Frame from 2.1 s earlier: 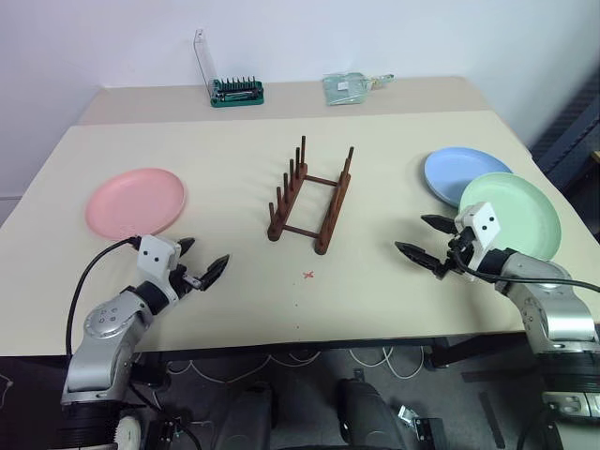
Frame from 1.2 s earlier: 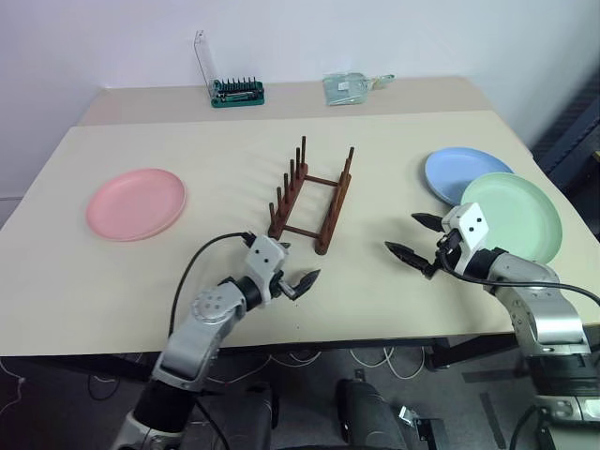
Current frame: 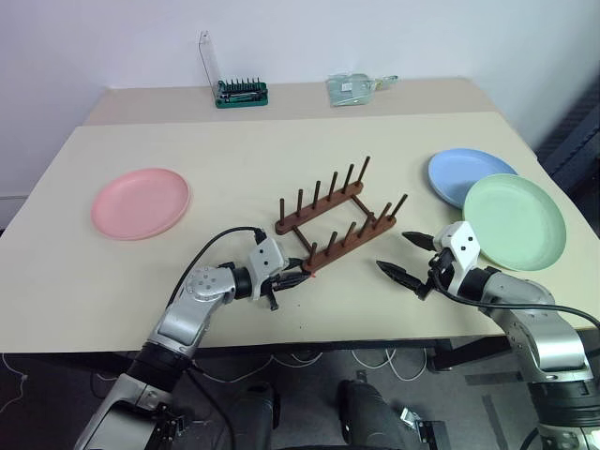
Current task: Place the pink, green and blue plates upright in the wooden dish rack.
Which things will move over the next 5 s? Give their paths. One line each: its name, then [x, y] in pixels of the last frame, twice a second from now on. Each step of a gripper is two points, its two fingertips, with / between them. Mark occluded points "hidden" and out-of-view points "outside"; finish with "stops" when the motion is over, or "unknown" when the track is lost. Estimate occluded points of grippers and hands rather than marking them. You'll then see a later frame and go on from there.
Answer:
pink plate: [136, 204] [136, 204] [136, 204] [136, 204] [136, 204] [136, 204] [136, 204] [142, 202] [195, 166] [277, 110] [325, 96]
left gripper: [304, 261]/[312, 275] [291, 267]/[298, 283] [280, 271]/[287, 287] [286, 255]/[290, 265] [284, 246]/[288, 250] [228, 250]/[232, 252] [99, 212]/[107, 209] [103, 219]/[109, 215] [144, 172]/[149, 169] [216, 100]/[221, 98] [194, 104]/[209, 102]
right gripper: [401, 233]/[376, 261] [400, 244]/[380, 265] [396, 249]/[383, 263] [383, 241]/[376, 249] [371, 236]/[369, 240] [360, 237]/[355, 248] [342, 203]/[325, 245] [342, 208]/[325, 250] [325, 204]/[316, 213] [293, 197]/[298, 149] [327, 170]/[324, 142]

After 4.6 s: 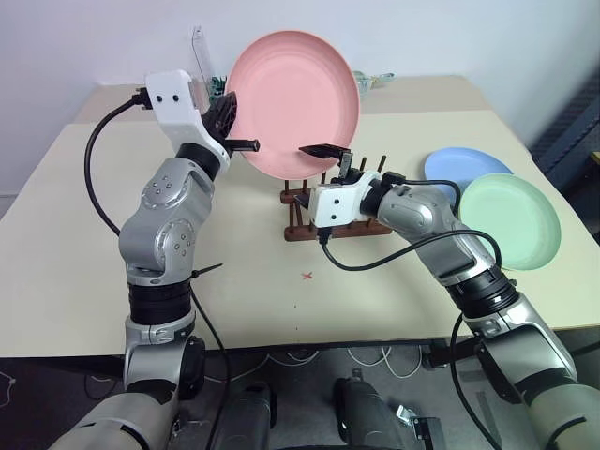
pink plate: [292, 105] [333, 94] [375, 84] [390, 106] [390, 137] [392, 152] [392, 165] [392, 170] stops
green plate: [510, 220] [510, 220] [510, 220] [510, 220] [510, 220] [510, 220] [510, 220] [511, 219] [519, 148] [460, 64] [356, 108]
left gripper: [229, 95]/[234, 92] [185, 107]/[203, 105] [141, 119]/[172, 117] [204, 192]/[228, 204] [256, 235]/[272, 255] [273, 244]/[287, 267] [281, 245]/[296, 270] [288, 247]/[301, 272] stops
right gripper: [294, 196]/[298, 148] [335, 163]/[330, 141] [375, 130]/[362, 134] [394, 130]/[386, 136] [398, 147]/[390, 152] [426, 169]/[411, 177] [467, 202]/[442, 217] [485, 223]/[464, 236] [497, 167]/[484, 175] [460, 89]/[440, 98] [371, 115]/[357, 121]

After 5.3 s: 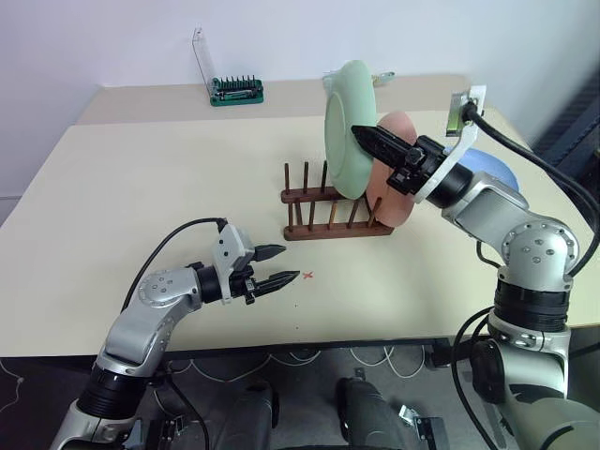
green plate: [351, 129] [349, 147] [347, 166] [348, 172] [348, 172] [348, 172] [348, 172] [348, 172] [350, 172] [356, 172] [367, 172]
blue plate: [469, 178] [469, 178] [469, 178] [469, 178] [469, 178] [487, 172] [544, 43] [386, 46] [298, 117] [300, 157] [301, 174]
left gripper: [286, 247]/[300, 272] [285, 247]/[299, 272] [285, 247]/[299, 272] [286, 247]/[300, 271] [289, 242]/[303, 266] [286, 247]/[300, 272] [284, 249]/[298, 273] [261, 243]/[277, 265] [234, 238]/[252, 257] [235, 238]/[252, 257] [240, 238]/[256, 257]
right gripper: [361, 124]/[351, 127] [354, 137]/[345, 140] [360, 128]/[339, 128] [399, 109]/[371, 131] [485, 179]/[451, 209] [475, 192]/[463, 202] [517, 64]/[502, 69] [396, 61]/[374, 69] [305, 136]/[291, 142] [307, 159]/[292, 165] [330, 158]/[311, 168]

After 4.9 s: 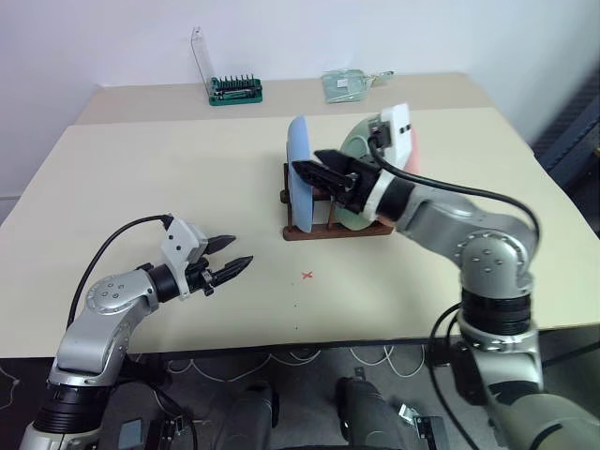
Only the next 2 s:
green plate: [367, 172] [367, 172] [363, 172] [349, 172] [349, 172]
left gripper: [236, 237]/[253, 256] [253, 240]/[269, 262] [270, 245]/[285, 267] [265, 248]/[281, 269] [256, 245]/[272, 264]
right gripper: [314, 152]/[292, 163] [394, 182]/[388, 187] [393, 202]/[388, 206] [381, 203]/[377, 208] [426, 230]/[421, 233]

